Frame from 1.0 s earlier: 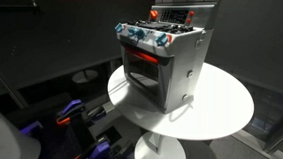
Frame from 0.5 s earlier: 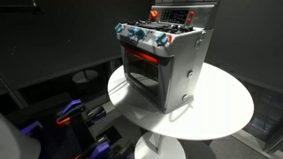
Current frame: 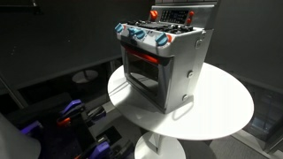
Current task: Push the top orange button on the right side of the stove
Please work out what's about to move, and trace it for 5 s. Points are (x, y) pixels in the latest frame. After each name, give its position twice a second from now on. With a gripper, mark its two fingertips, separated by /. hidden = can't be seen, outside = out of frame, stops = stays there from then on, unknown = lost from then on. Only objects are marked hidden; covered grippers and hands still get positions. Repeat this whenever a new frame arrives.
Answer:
black robot gripper: outside outside outside (180, 3)/(192, 3) (187, 9)/(199, 9) (189, 12)/(201, 12) (189, 14)/(202, 14) (190, 16)/(202, 16) (191, 16)/(203, 16) (187, 14)/(199, 16) (174, 11)/(188, 11)

